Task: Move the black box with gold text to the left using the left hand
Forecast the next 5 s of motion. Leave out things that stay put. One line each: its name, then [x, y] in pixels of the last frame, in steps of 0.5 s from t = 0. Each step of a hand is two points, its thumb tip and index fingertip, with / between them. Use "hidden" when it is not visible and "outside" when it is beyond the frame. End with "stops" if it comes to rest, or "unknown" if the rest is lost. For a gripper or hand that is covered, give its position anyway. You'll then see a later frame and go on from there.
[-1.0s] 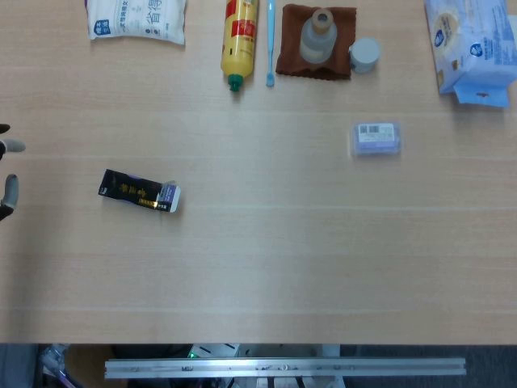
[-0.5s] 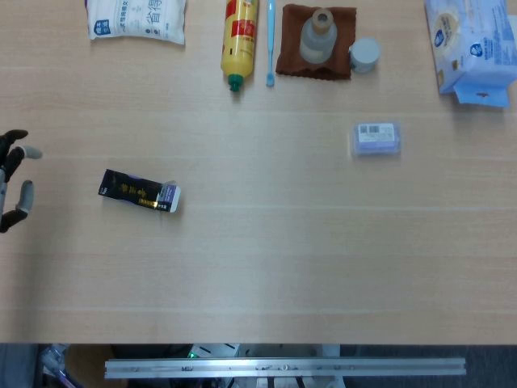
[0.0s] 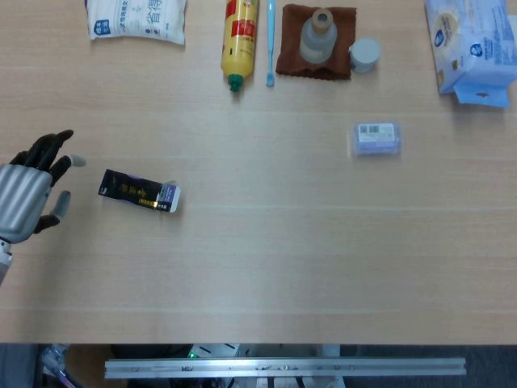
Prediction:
left robot hand: [66, 193]/[84, 162] [86, 201]/[107, 164] [92, 201]/[115, 156] [88, 198]/[111, 148] [84, 202]/[105, 142] [85, 205]/[106, 140] [95, 206]/[116, 139] [104, 207]/[124, 146] [111, 209]/[128, 157] [114, 209]/[129, 164] [112, 206]/[126, 168]

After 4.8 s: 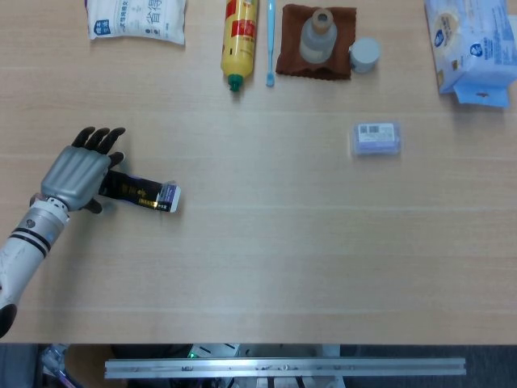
black box with gold text: [139, 191] [138, 192] [139, 191] [134, 185] [123, 173] [96, 135] [83, 135] [78, 168] [79, 192] [77, 201] [75, 201]
left robot hand: [112, 206]/[127, 167] [111, 205]/[124, 170] [107, 200]/[122, 169] [102, 191]/[117, 162] [94, 178]/[110, 151] [73, 143]/[89, 118] [58, 145]/[69, 115] [50, 183]/[54, 151] [52, 211]/[54, 176] [50, 205]/[58, 166] [35, 165]/[46, 129]

